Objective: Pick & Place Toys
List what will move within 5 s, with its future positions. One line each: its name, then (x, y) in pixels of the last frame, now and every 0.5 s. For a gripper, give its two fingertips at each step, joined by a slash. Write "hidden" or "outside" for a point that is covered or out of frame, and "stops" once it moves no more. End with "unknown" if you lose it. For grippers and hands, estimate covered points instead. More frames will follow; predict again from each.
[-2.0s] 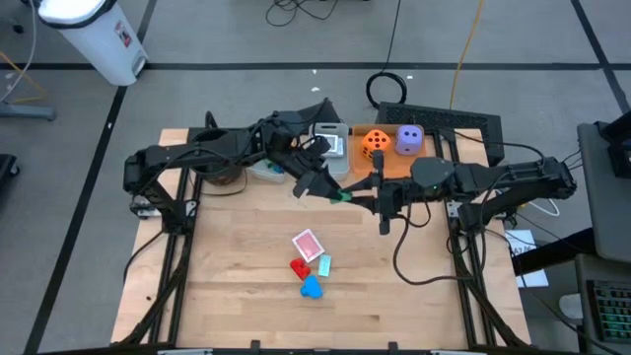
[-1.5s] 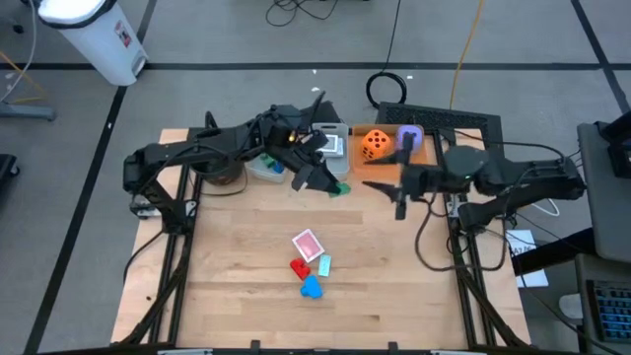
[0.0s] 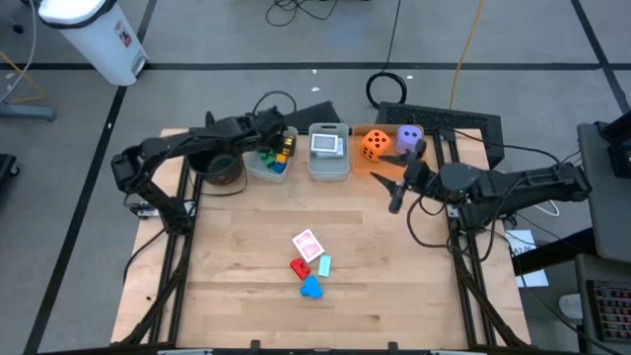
robot's left gripper: (272, 139)/(281, 141) (273, 151)/(281, 154) (273, 154)/(279, 159) (276, 156)/(280, 162) (278, 161)/(282, 168) (278, 160)/(284, 170) (283, 142)/(291, 154) (323, 114)/(329, 127) (353, 161)/(359, 175) (325, 188)/(333, 202) (291, 205)/(299, 215)
robot's right gripper: (370, 172)/(377, 158) (371, 164)/(378, 151) (369, 163)/(376, 151) (366, 163)/(374, 151) (366, 160)/(374, 149) (366, 161)/(374, 149) (366, 161)/(374, 149) (366, 161)/(374, 149) (362, 177)/(368, 167) (361, 202)/(365, 192) (359, 200)/(363, 190)

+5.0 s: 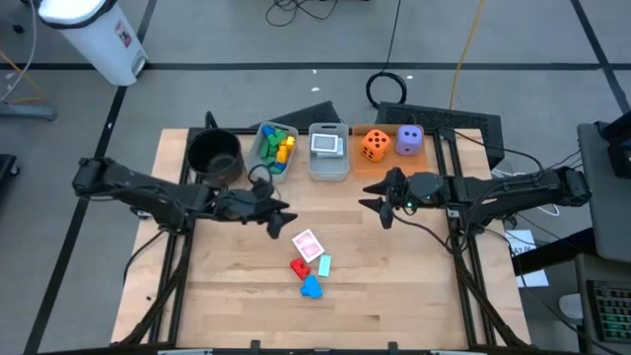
blue toy block: (311, 287) (311, 287) (311, 287) (311, 287) (311, 287) (311, 287) (311, 287) (315, 292) (324, 311) (328, 319) (328, 319)
robot's left gripper: (291, 205)/(299, 215) (296, 232)/(303, 240) (290, 257)/(295, 266) (282, 261)/(283, 278) (292, 258)/(288, 276) (301, 258)/(297, 275) (297, 259)/(294, 275) (296, 263)/(295, 269) (297, 265)/(297, 268) (301, 275)/(301, 284) (322, 264)/(324, 275)
robot's right gripper: (359, 200)/(363, 190) (358, 198)/(361, 189) (356, 213)/(357, 204) (341, 223)/(341, 215) (343, 223)/(341, 217) (347, 217)/(347, 210) (344, 222)/(344, 215) (344, 222)/(344, 214) (344, 222)/(344, 214) (344, 222)/(344, 214) (350, 231)/(350, 219)

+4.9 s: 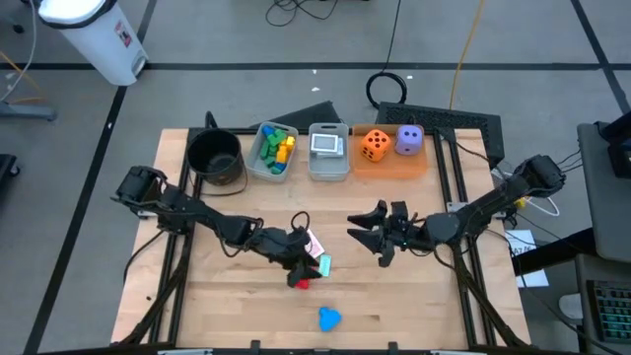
red toy block: (303, 278) (303, 278) (303, 278) (303, 278) (303, 278) (302, 277) (301, 276) (300, 274) hidden hidden (323, 236)
robot's left gripper: (319, 267)/(321, 278) (310, 254)/(317, 262) (309, 273)/(315, 276) (314, 269)/(321, 272) (312, 266)/(322, 272) (296, 273)/(310, 283) (296, 271)/(311, 279) (295, 274)/(308, 281) (305, 274)/(306, 274) (308, 273)/(309, 274) (324, 246)/(324, 247)
robot's right gripper: (347, 229)/(347, 219) (362, 230)/(363, 218) (362, 236)/(363, 224) (363, 236)/(364, 224) (363, 236)/(364, 224) (363, 236)/(364, 224) (364, 237)/(365, 227) (364, 237)/(365, 227) (364, 237)/(365, 226) (364, 236)/(365, 226) (365, 243)/(363, 228)

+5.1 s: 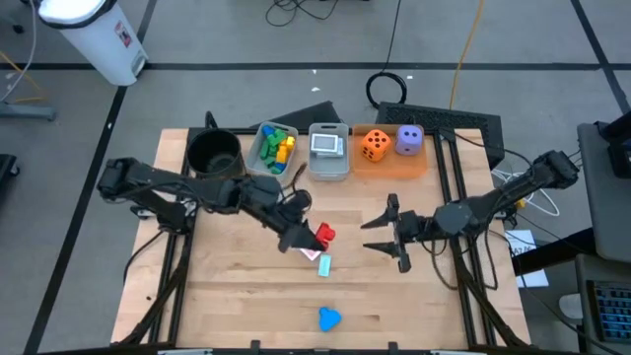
red toy block: (323, 236) (321, 233) (324, 234) (326, 229) (326, 228) (327, 226) (329, 226) (334, 225) (341, 225) (349, 224) (354, 223)
robot's left gripper: (325, 249)/(325, 250) (319, 245)/(319, 245) (321, 247)/(321, 247) (323, 240)/(323, 239) (326, 236)/(326, 235) (327, 236)/(327, 235) (327, 236)/(327, 234) (331, 227)/(331, 225) (340, 205)/(340, 205) (341, 188)/(340, 188) (350, 170)/(350, 171)
robot's right gripper: (363, 244)/(360, 228) (346, 239)/(344, 222) (332, 234)/(331, 220) (331, 225)/(332, 213) (330, 229)/(329, 219) (330, 227)/(329, 221) (330, 227)/(330, 222) (334, 227)/(334, 221) (342, 230)/(342, 224) (351, 228)/(351, 221) (356, 225)/(355, 217)

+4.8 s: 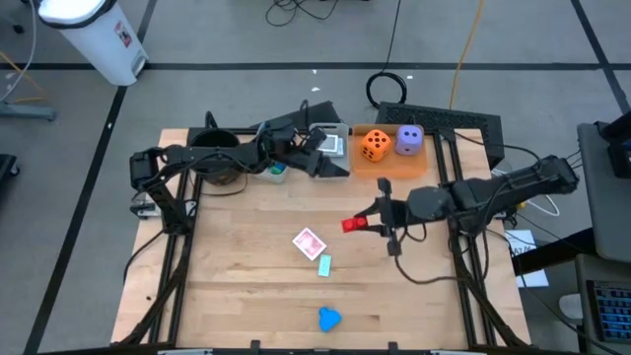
red toy block: (354, 224) (354, 223) (354, 222) (355, 222) (356, 224) (356, 226) (356, 221) (355, 217) (355, 217) (352, 211) (349, 208)
robot's left gripper: (349, 174)/(349, 174) (351, 177)/(350, 178) (353, 187)/(352, 189) (349, 190)/(348, 191) (350, 205)/(346, 208) (348, 195)/(345, 199) (315, 174)/(317, 183) (328, 145)/(328, 155) (329, 167)/(331, 179) (343, 192)/(344, 211) (343, 199)/(346, 219)
robot's right gripper: (355, 226)/(354, 219) (356, 224)/(354, 217) (356, 222)/(355, 215) (356, 221)/(354, 215) (356, 223)/(355, 217) (357, 225)/(355, 219) (357, 220)/(355, 214) (356, 217)/(354, 211) (356, 217)/(354, 211) (355, 213)/(354, 207) (348, 211)/(347, 205)

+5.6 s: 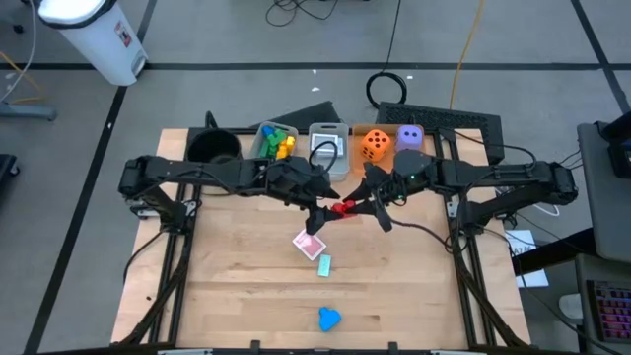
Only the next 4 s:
red toy block: (344, 209) (341, 202) (340, 201) (340, 200) (340, 200) (332, 187) (313, 156) (297, 152) (281, 148)
robot's left gripper: (340, 197)/(344, 216) (340, 194)/(344, 213) (341, 198)/(343, 210) (341, 201)/(342, 211) (342, 203)/(342, 212) (339, 192)/(341, 200) (313, 157)/(317, 165) (281, 143)/(286, 148) (270, 156)/(277, 160)
robot's right gripper: (345, 209)/(343, 203) (342, 202)/(341, 196) (342, 203)/(341, 196) (342, 202)/(341, 196) (342, 206)/(341, 194) (350, 198)/(348, 184) (364, 183)/(364, 169) stops

